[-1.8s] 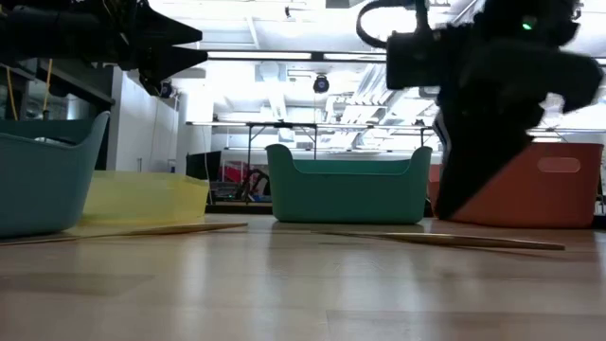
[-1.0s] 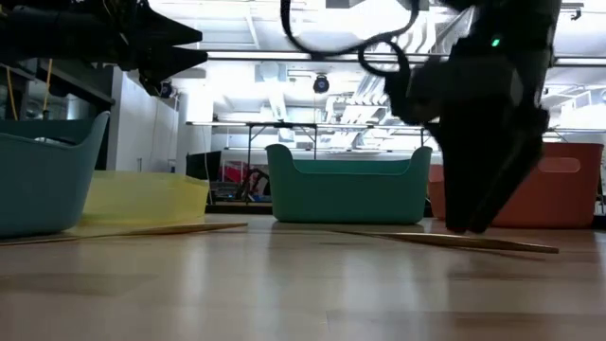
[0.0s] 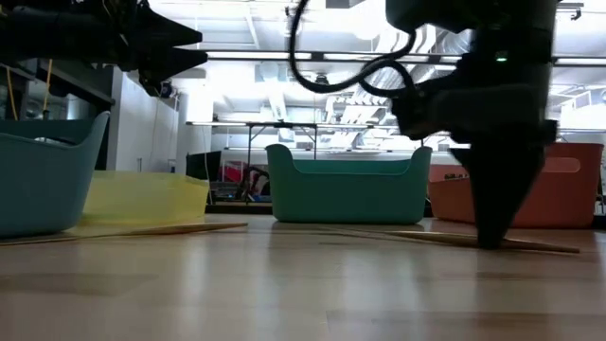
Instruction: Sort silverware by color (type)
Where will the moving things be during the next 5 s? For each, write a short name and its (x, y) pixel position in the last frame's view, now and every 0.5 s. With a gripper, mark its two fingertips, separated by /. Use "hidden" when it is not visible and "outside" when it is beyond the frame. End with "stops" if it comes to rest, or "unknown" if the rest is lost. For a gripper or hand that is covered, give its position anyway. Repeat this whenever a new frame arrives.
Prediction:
gold table knife: (453, 241) (455, 239) (457, 237) (459, 235) (458, 235) (449, 232) (440, 230) (434, 231) (440, 232) hidden hidden
robot's right gripper: (501, 252)/(501, 252) (484, 188)/(484, 188) (476, 185)/(476, 185) (479, 188)/(479, 188) (474, 193)/(474, 193) (464, 236)/(476, 240) (451, 206)/(453, 205) (454, 227)/(444, 222) (463, 251)/(459, 250) (456, 238)/(456, 238) (433, 183)/(433, 183)

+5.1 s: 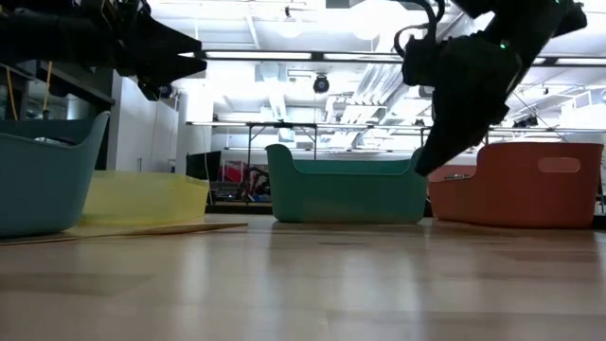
gold table knife: hidden (398, 239) (429, 245) (454, 248) (474, 247) (480, 246) stops
gold table knife: (128, 233) (128, 233) (128, 233) (128, 233) (128, 233) (128, 233) (128, 233) (128, 233) (130, 232) (149, 220) (203, 166)
robot's left gripper: (206, 64)/(201, 48) (206, 64)/(201, 48) (206, 64)/(201, 48) (207, 61)/(202, 45) (206, 64)/(201, 46) (232, 66)/(230, 49) (221, 174)/(228, 168) (201, 224)/(210, 225) (191, 240)/(195, 243) (209, 228)/(209, 228) (274, 141)/(274, 141)
robot's right gripper: (420, 171)/(420, 171) (411, 166)/(411, 166) (371, 149)/(371, 149) (335, 96)/(335, 97) (337, 99)/(337, 100) (335, 97)/(336, 98) (336, 98)/(337, 99) (336, 99)/(337, 100) (336, 99)/(337, 100) (336, 99)/(337, 100) (345, 71)/(345, 72)

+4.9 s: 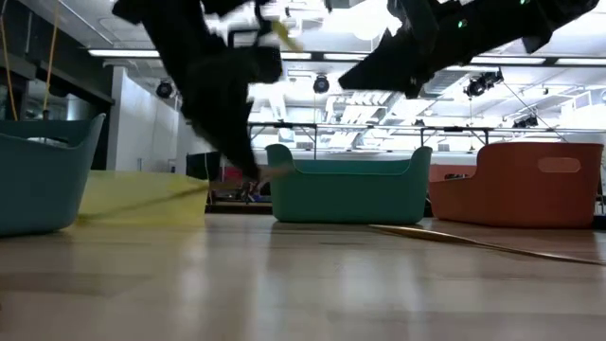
gold table knife: (186, 194) (251, 91) (261, 63) (249, 48) (231, 29) (214, 11) hidden hidden hidden hidden hidden
robot's left gripper: (253, 181)/(253, 181) (306, 20)/(306, 20) (265, 9)/(265, 9) (267, 13)/(267, 13) (267, 18)/(267, 18) outside outside outside outside outside outside
robot's right gripper: (338, 87)/(339, 88) (361, 59)/(361, 61) (341, 30)/(341, 32) (315, 57)/(315, 60) (314, 60)/(316, 67) (315, 67)/(317, 73) (315, 68)/(317, 75) (315, 67)/(317, 74) (318, 77)/(319, 84) (319, 83)/(321, 90) (320, 85)/(321, 92)

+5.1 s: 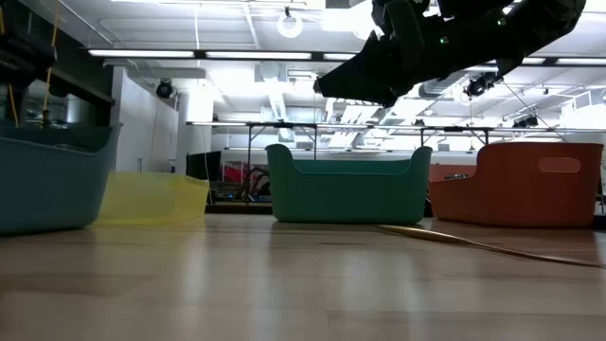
gold table knife: (482, 245) (482, 245) (482, 245) (482, 245) (482, 245) (482, 245) (482, 245) (481, 244) (470, 241) (463, 241) (463, 242)
robot's left gripper: outside outside (185, 32)/(178, 24) (265, 51)/(263, 44) stops
robot's right gripper: (320, 85)/(321, 92) (320, 85)/(321, 92) (318, 81)/(320, 88) (320, 85)/(322, 91) (314, 59)/(315, 67) (314, 56)/(315, 65) (352, 86)/(355, 97) (392, 181)/(404, 185) (396, 233)/(409, 233) (400, 245)/(411, 243) (408, 243)/(408, 243)

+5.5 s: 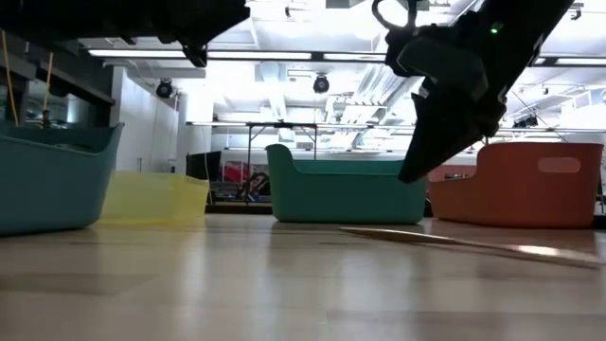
gold table knife: (464, 243) (462, 245) (461, 246) (460, 246) (460, 246) (457, 245) (451, 244) (464, 242) (397, 237) (364, 241) (377, 247)
robot's left gripper: (250, 12)/(247, 2) (244, 22)/(240, 13) (255, 50)/(252, 43) (255, 51)/(252, 44) (253, 50)/(250, 42) (253, 50)/(250, 42) (253, 50)/(250, 42) (240, 29)/(236, 19) (232, 25)/(228, 15) (234, 29)/(231, 20) (237, 43)/(234, 35)
robot's right gripper: (403, 180)/(403, 180) (439, 193)/(439, 193) (444, 185)/(450, 198) (437, 208)/(449, 208) (438, 242)/(450, 237) (444, 262)/(452, 259) (448, 262)/(448, 262) (456, 228)/(456, 228) (458, 201)/(458, 201) (402, 143)/(402, 143) (376, 120)/(376, 120)

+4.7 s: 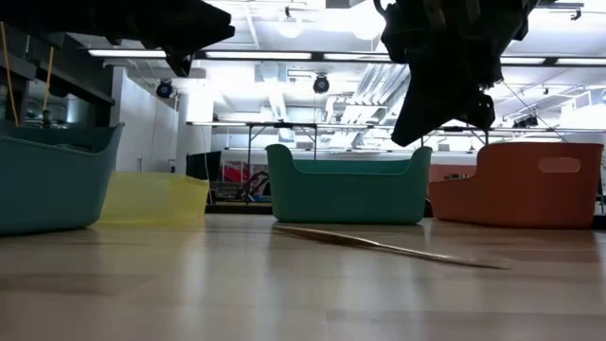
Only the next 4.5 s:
gold table knife: (377, 246) (377, 247) (377, 247) (377, 244) (377, 240) (373, 237) (367, 234) (364, 237) (364, 238) (358, 235)
robot's left gripper: (234, 30)/(231, 20) (267, 77)/(267, 77) (295, 195)/(295, 195) (290, 227)/(290, 227) (284, 231)/(284, 231) (282, 191)/(282, 191) (270, 234)/(270, 234) (272, 214)/(272, 214) (260, 219)/(260, 219) (259, 233)/(259, 233)
robot's right gripper: (398, 142)/(398, 142) (375, 111)/(375, 111) (453, 149)/(453, 149) (469, 153)/(469, 153) (437, 137)/(439, 147) (430, 154)/(430, 168) (431, 146)/(432, 160) stops

